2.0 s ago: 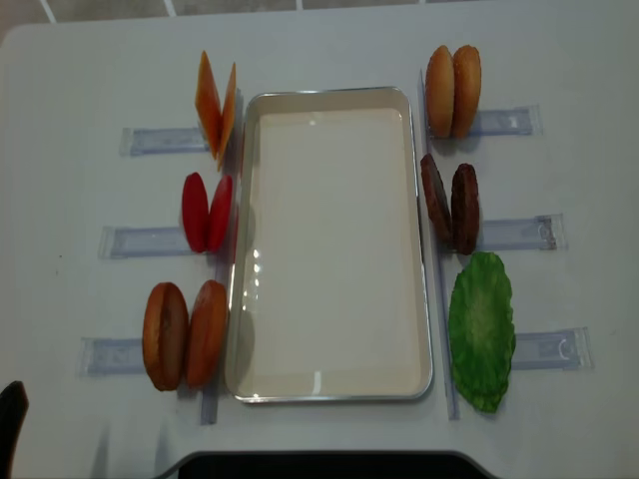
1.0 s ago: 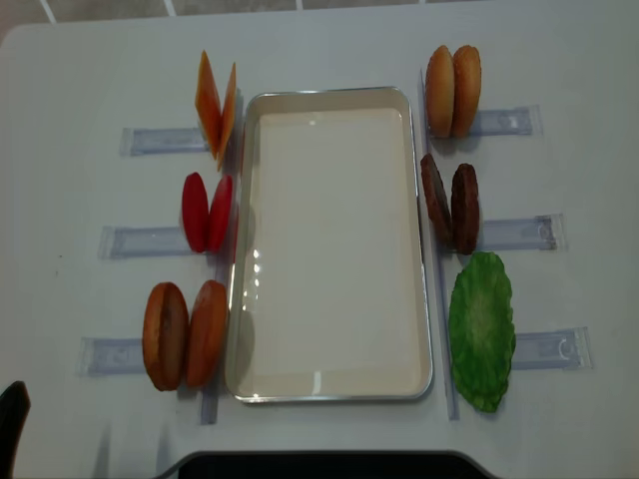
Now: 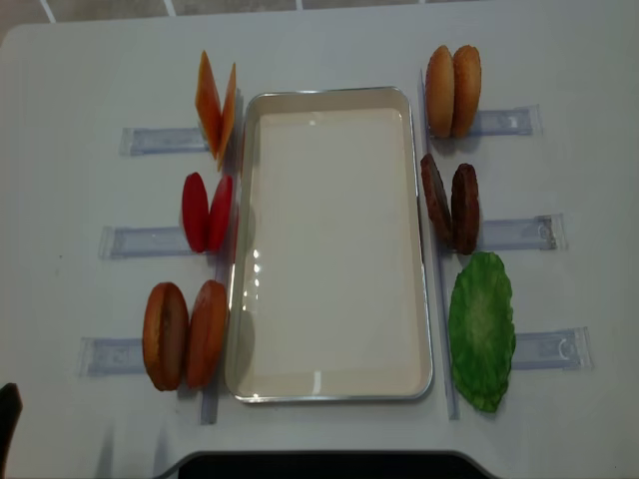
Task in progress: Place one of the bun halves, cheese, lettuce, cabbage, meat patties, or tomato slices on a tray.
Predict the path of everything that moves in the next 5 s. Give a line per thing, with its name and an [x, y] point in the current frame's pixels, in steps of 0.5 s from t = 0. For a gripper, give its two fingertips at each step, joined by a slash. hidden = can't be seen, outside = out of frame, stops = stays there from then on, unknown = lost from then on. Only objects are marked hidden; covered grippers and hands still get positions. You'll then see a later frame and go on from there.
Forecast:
robot's left gripper: outside/[7, 378] outside/[6, 381] outside/[4, 335] outside/[39, 321] outside/[62, 313] [9, 326]/[73, 311] [31, 321]/[90, 311] [75, 316]/[133, 315] [131, 328]/[189, 327] [192, 302]/[250, 302] [173, 320]/[236, 321]

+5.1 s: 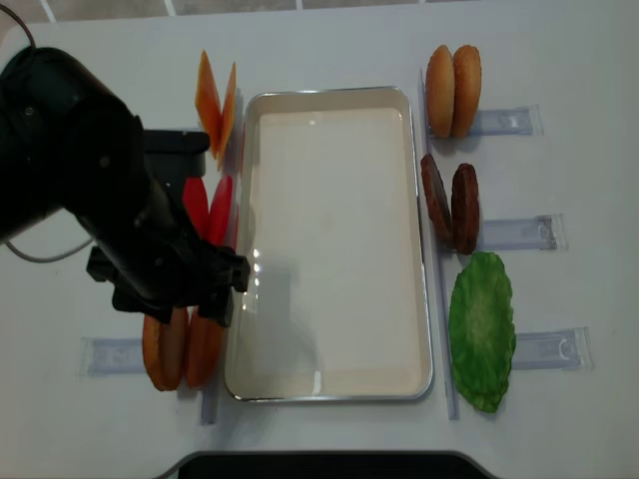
bun half with pale cut face: [207, 334] [207, 334] [207, 334] [207, 334] [205, 334] [203, 334] [199, 334] [202, 325] [218, 301] [226, 283] [207, 289]
robot's left gripper: [173, 319]/[236, 321] [192, 317]/[254, 319] [197, 330]/[257, 334] [190, 333]/[248, 338] [189, 338]/[237, 342] [182, 343]/[230, 349] [194, 343]/[218, 346] [194, 344]/[210, 347] [227, 300]/[242, 302] [225, 283]/[241, 284] [192, 307]/[209, 307]

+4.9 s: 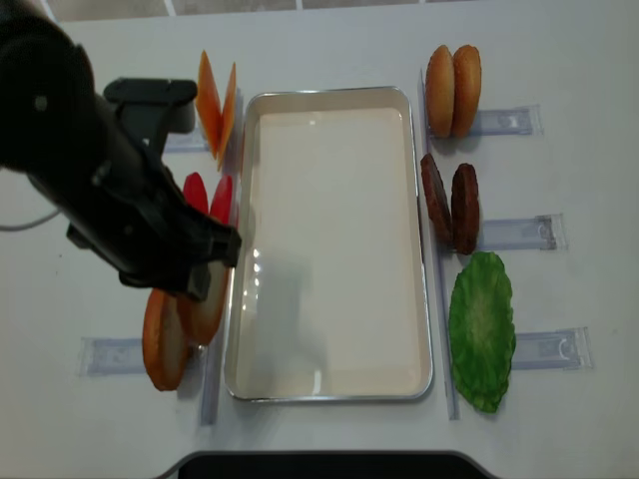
bun half with pale cut face: [205, 287] [221, 298] [250, 290] [283, 284] [313, 279] [319, 273] [328, 275] [330, 275] [329, 277] [326, 284] [318, 304]
robot's left gripper: [196, 294]/[213, 295] [215, 315]/[231, 314] [251, 311]/[265, 309] [280, 299]/[293, 296] [323, 304]/[334, 300] [330, 275]/[341, 271] [342, 291]/[353, 287] [343, 290]/[353, 287] [332, 298]/[364, 289] [327, 315]/[369, 301] [305, 357]/[350, 344]

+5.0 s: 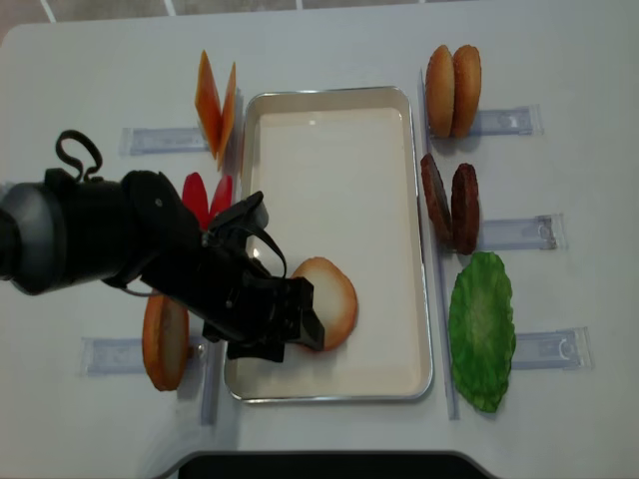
robot's left gripper: [305, 355]/[350, 342] [307, 358]/[352, 345] [325, 306]/[371, 295] [268, 313]/[319, 317] [175, 275]/[230, 287] [115, 247]/[172, 252] [16, 229]/[77, 227] outside/[59, 219] outside outside outside

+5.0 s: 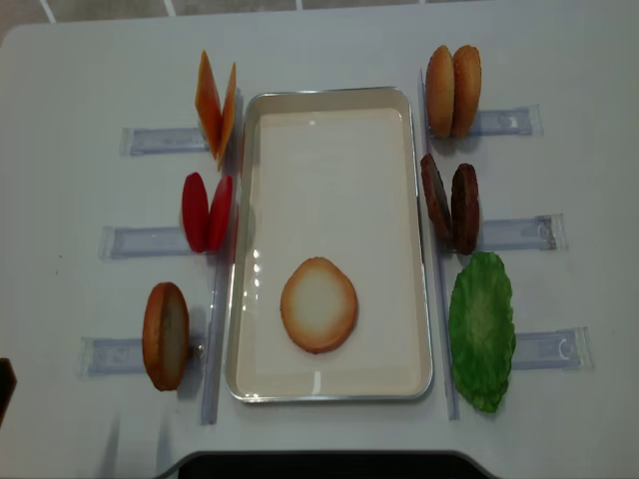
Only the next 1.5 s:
robot's left gripper: outside/[2, 357] outside outside outside

